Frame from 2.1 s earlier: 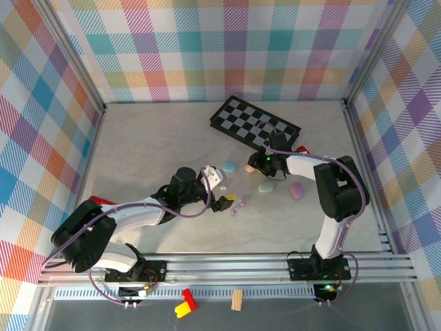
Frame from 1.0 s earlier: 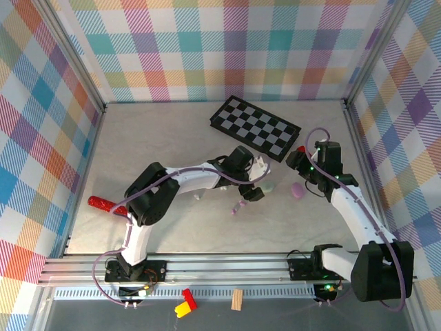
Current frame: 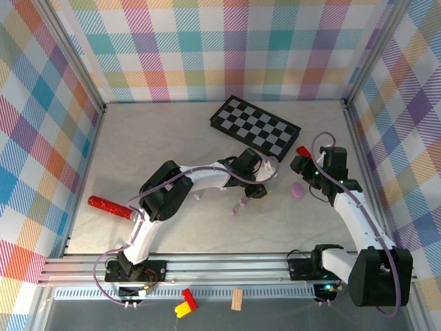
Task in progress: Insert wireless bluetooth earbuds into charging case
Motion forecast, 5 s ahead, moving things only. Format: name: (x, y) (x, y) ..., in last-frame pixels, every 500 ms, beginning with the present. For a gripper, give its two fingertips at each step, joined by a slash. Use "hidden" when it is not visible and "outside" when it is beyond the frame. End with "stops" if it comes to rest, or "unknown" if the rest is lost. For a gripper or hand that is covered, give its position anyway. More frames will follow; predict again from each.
mint green charging case: (268, 187) (263, 184) (258, 180) (257, 179) (255, 172) (254, 164) (255, 161) (255, 162) (254, 163) stops
robot's left gripper: (265, 185)/(267, 193) (257, 188)/(259, 196) (256, 178)/(258, 187) (255, 179)/(258, 188) (247, 167)/(256, 192) (244, 157)/(252, 183) (253, 155)/(258, 177) (258, 157)/(261, 171) (259, 159)/(261, 172) (259, 161)/(260, 171) (255, 162)/(256, 171)
robot's right gripper: (297, 161)/(309, 170) (294, 166)/(305, 173) (269, 175)/(277, 180) (262, 177)/(265, 179) (262, 169)/(264, 170) (262, 160)/(262, 162) (263, 157)/(263, 159) (263, 158)/(263, 160) (263, 159)/(263, 161) (263, 160)/(263, 162) (268, 153)/(276, 153)

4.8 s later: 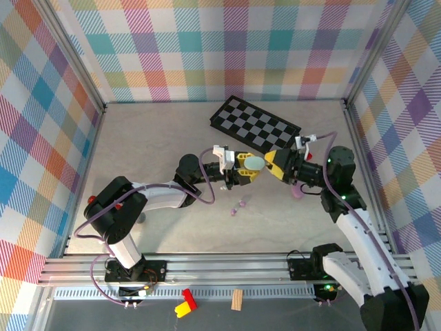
mint green charging case: (254, 163) (246, 166) (245, 166) (237, 163) (229, 160) (212, 154) (204, 153) (201, 153) stops
robot's left gripper: (257, 160)/(259, 170) (250, 165)/(251, 174) (248, 165)/(250, 174) (246, 167)/(247, 176) (235, 162)/(237, 170) (212, 153)/(215, 161) (208, 152)/(211, 160) (205, 155)/(209, 163) stops
robot's right gripper: (267, 153)/(269, 159) (251, 167)/(264, 154) (246, 167)/(261, 152) (247, 155)/(264, 143) (248, 153)/(265, 141) (247, 164)/(260, 166) (217, 188)/(231, 191) (212, 184)/(226, 188) (212, 174)/(227, 178) (212, 172)/(227, 176) (207, 173)/(221, 176)

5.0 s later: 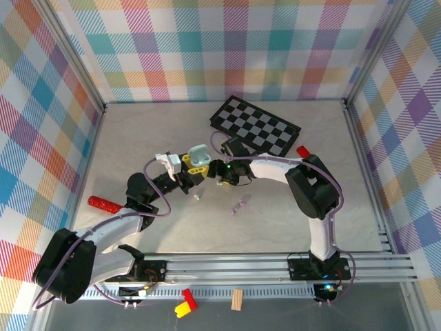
mint green charging case: (199, 156) (180, 148) (159, 142) (154, 139) (155, 139) (156, 139) (156, 139) (157, 140) (163, 140) (186, 144) (214, 152)
white earbud: (219, 183) (218, 183) hidden hidden hidden hidden hidden hidden hidden hidden (249, 175)
robot's left gripper: (202, 155)/(207, 163) (183, 148)/(189, 155) (161, 142)/(168, 146) (157, 139)/(164, 143) (158, 139)/(165, 143) (159, 140)/(165, 144) (159, 140)/(165, 144) (160, 141)/(166, 145) (163, 140)/(169, 144) (192, 146)/(197, 151) (219, 153)/(224, 161)
robot's right gripper: (207, 173)/(221, 176) (211, 172)/(226, 173) (216, 176)/(229, 171) (212, 181)/(221, 173) (213, 180)/(219, 174) (214, 180)/(218, 175) (217, 179)/(221, 175) (218, 178)/(221, 175) (229, 176)/(232, 174) (246, 176)/(250, 176) (249, 167)/(252, 169)

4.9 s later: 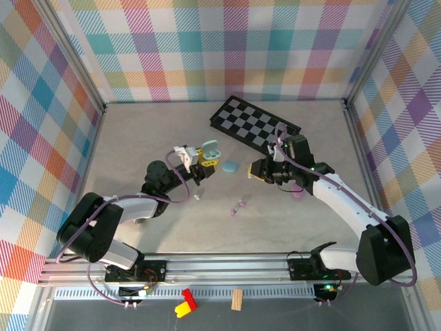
mint green charging case: (211, 150) (229, 158) (240, 161) (242, 160) (243, 160) (244, 157) (224, 148) (191, 135) (178, 132) stops
white earbud: (249, 176) (248, 170) (245, 163) hidden hidden hidden hidden (181, 133) (182, 135) stops
white earbud: (197, 197) (197, 197) (197, 197) (197, 197) hidden hidden hidden (197, 197) (197, 197) (197, 198) (210, 193)
robot's left gripper: (214, 151)/(219, 158) (233, 158)/(237, 166) (243, 161)/(248, 169) (247, 159)/(251, 167) (248, 160)/(253, 168) (249, 158)/(254, 166) (218, 144)/(224, 150) (184, 131)/(191, 137) (179, 132)/(186, 138) stops
robot's right gripper: (250, 168)/(253, 170) (249, 161)/(251, 163) (248, 154)/(249, 156) (246, 155)/(248, 157) (245, 156)/(247, 158) (246, 153)/(252, 157) (249, 155)/(255, 158) (217, 182)/(225, 184) (197, 189)/(203, 190) (195, 191)/(200, 192) (199, 191)/(202, 191)

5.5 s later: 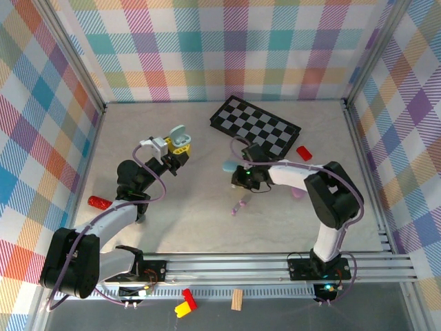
mint green charging case: (180, 136) (181, 137) (182, 138) (181, 137) (179, 136) (179, 136) (179, 136) (184, 140) (201, 152) (223, 165) (225, 167)
white earbud: (185, 139) (186, 140) (186, 140) (185, 140) (184, 139) (184, 139) (183, 139) (189, 144) (197, 151) hidden hidden
white earbud: (234, 185) (255, 189) hidden hidden hidden hidden hidden hidden hidden (228, 172) (226, 173)
robot's left gripper: (182, 137)/(189, 143) (183, 138)/(190, 144) (184, 139)/(191, 145) (184, 139)/(190, 145) (181, 138)/(188, 143) (180, 137)/(186, 142) (180, 137)/(187, 142) (183, 139)/(189, 145) (205, 152)/(209, 161) (224, 165)/(225, 174) (228, 168)/(228, 178)
robot's right gripper: (235, 180)/(238, 181) (256, 183)/(260, 185) (247, 187)/(255, 189) (245, 184)/(255, 185) (246, 181)/(256, 179) (250, 184)/(256, 182) (251, 185)/(256, 183) (253, 184)/(257, 183) (246, 167)/(251, 167) (233, 166)/(236, 165) (230, 167)/(233, 166)

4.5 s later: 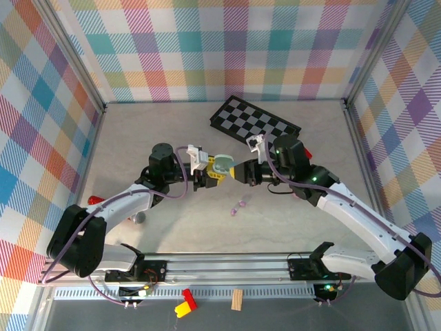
mint green charging case: (223, 165) (225, 167) (225, 168) (225, 163) (225, 162) (224, 163) (223, 159) (220, 152) (223, 152) (232, 154) (233, 172)
robot's left gripper: (225, 166)/(226, 175) (228, 168)/(228, 178) (227, 170)/(228, 179) (228, 166)/(229, 175) (229, 163)/(230, 172) (229, 163)/(229, 172) (226, 156)/(228, 165) (224, 147)/(226, 157) (225, 147)/(227, 156) (214, 143)/(224, 167) (205, 157)/(216, 182)
robot's right gripper: (232, 166)/(235, 165) (230, 167)/(233, 165) (228, 165)/(232, 163) (227, 163)/(231, 161) (232, 160)/(243, 156) (222, 153)/(232, 147) (235, 151)/(245, 151) (225, 144)/(227, 150) (226, 143)/(226, 146) (238, 149)/(239, 151) (235, 178)/(238, 180)

